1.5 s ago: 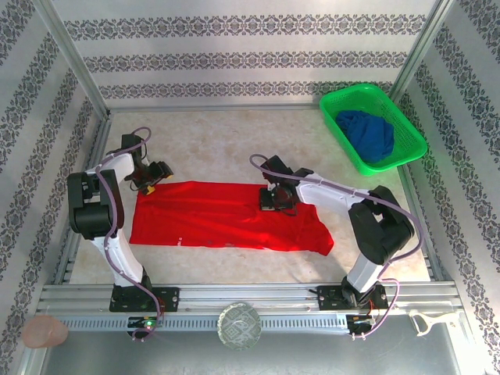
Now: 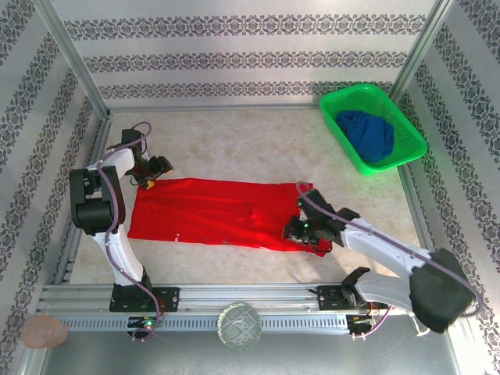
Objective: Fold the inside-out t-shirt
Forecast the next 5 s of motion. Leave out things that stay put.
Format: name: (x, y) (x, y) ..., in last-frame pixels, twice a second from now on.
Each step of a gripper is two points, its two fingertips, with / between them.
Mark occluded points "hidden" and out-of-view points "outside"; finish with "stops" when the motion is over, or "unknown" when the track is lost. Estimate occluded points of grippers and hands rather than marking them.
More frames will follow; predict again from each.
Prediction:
red t-shirt: (227, 213) (227, 214) (227, 215) (227, 216) (227, 216) (227, 216) (228, 215) (232, 213) (236, 211) stops
robot's left gripper: (154, 183)/(169, 172) (161, 172)/(175, 161) (162, 179)/(177, 168) (161, 176)/(175, 165) (160, 176)/(175, 165) (160, 173)/(175, 161) (163, 187)/(179, 177) (168, 169)/(184, 159) (163, 175)/(179, 165) (163, 179)/(179, 169) (161, 183)/(178, 173)
robot's right gripper: (285, 235)/(288, 236) (284, 203)/(288, 206) (284, 234)/(287, 236) (287, 227)/(294, 232) (276, 237)/(282, 240) (282, 211)/(293, 218) (295, 207)/(305, 215) (321, 176)/(338, 191) (308, 200)/(326, 214) (308, 207)/(318, 214) (309, 211)/(310, 211)

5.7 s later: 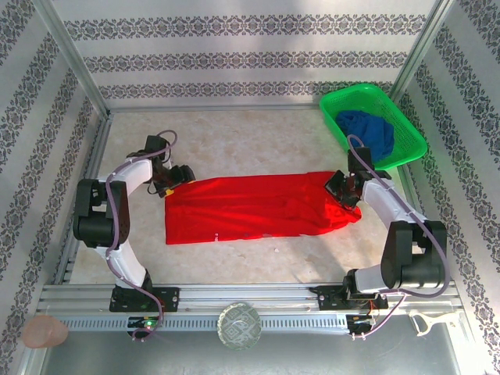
red t-shirt: (258, 206) (241, 207) (231, 207) (222, 208) (213, 209) (212, 208) (212, 208) (211, 208) (210, 208) (210, 208) (217, 204)
robot's left gripper: (174, 191)/(191, 182) (172, 194)/(189, 185) (175, 189)/(192, 181) (176, 187)/(193, 179) (177, 187)/(193, 179) (163, 177)/(181, 165) (153, 174)/(172, 160) (155, 173)/(173, 159) (153, 163)/(172, 148) (181, 193)/(202, 180) (188, 213)/(208, 198)
robot's right gripper: (329, 192)/(329, 192) (297, 183)/(297, 183) (241, 187)/(241, 187) (207, 195)/(207, 195) (178, 191)/(192, 194) (190, 179)/(209, 181) (211, 204)/(229, 205) (206, 207)/(206, 207) (176, 212)/(190, 211) (246, 171)/(261, 178) (256, 191)/(256, 191)

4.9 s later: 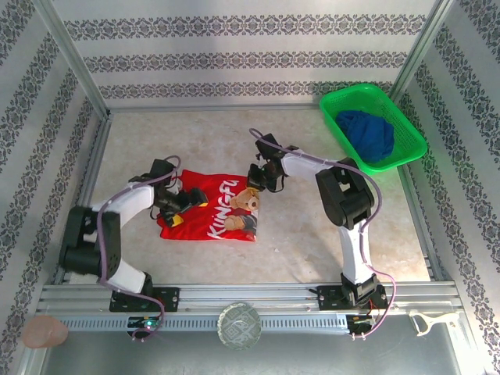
red t-shirt: (211, 207) (239, 198) (250, 201) (250, 201) (250, 200) (250, 200) (250, 200) (252, 198) stops
robot's left gripper: (184, 220)/(205, 205) (224, 175)/(243, 165) (217, 158)/(237, 149) (212, 193)/(232, 182) (226, 217)/(246, 208) (227, 216)/(246, 207) (227, 216)/(246, 207) (228, 216)/(247, 207) (228, 216)/(247, 207) (227, 202)/(247, 193) (208, 163)/(229, 156)
robot's right gripper: (251, 187)/(251, 187) (276, 224)/(281, 228) (278, 177)/(293, 183) (256, 184)/(273, 181) (274, 169)/(280, 169) (261, 153)/(278, 154) (268, 169)/(275, 168) (273, 156)/(287, 156) (268, 159)/(273, 161) (275, 160)/(280, 164) (281, 155)/(295, 164)

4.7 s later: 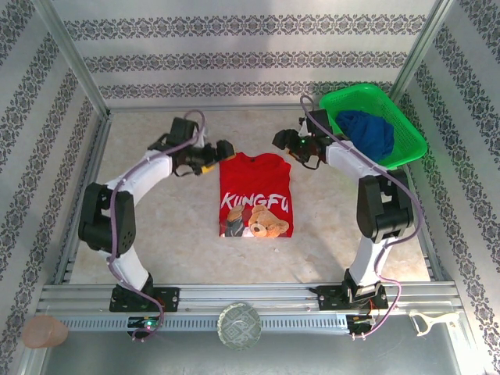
red t-shirt: (255, 196) (255, 196) (255, 196) (256, 195) (254, 178) (253, 125) (257, 137) (261, 161) (264, 160) (268, 159) (247, 154)
robot's left gripper: (215, 167)/(234, 156) (209, 173)/(230, 168) (224, 176)/(241, 173) (231, 178)/(243, 174) (237, 165)/(238, 165) (233, 98)/(233, 98) (231, 179)/(232, 178) (237, 155)/(239, 155) (221, 148)/(235, 143) (235, 160)/(248, 156) (235, 160)/(236, 160)
robot's right gripper: (276, 144)/(288, 153) (281, 165)/(295, 173) (271, 170)/(282, 175) (271, 172)/(276, 175) (273, 163)/(273, 163) (278, 101)/(278, 101) (278, 184)/(279, 184) (284, 165)/(284, 166) (295, 155)/(304, 164) (300, 160)/(309, 169) (306, 170)/(315, 179)

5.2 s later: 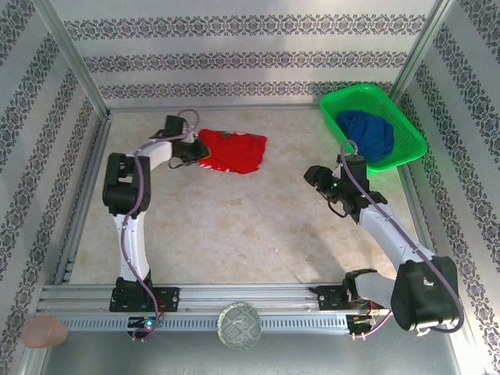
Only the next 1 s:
red t-shirt: (232, 151) (171, 145) (171, 145)
robot's left gripper: (208, 156)/(209, 155) (132, 135)/(153, 125) (141, 173)/(168, 171)
robot's right gripper: (307, 174)/(316, 183) (314, 182)/(334, 197) (332, 178)/(360, 185)

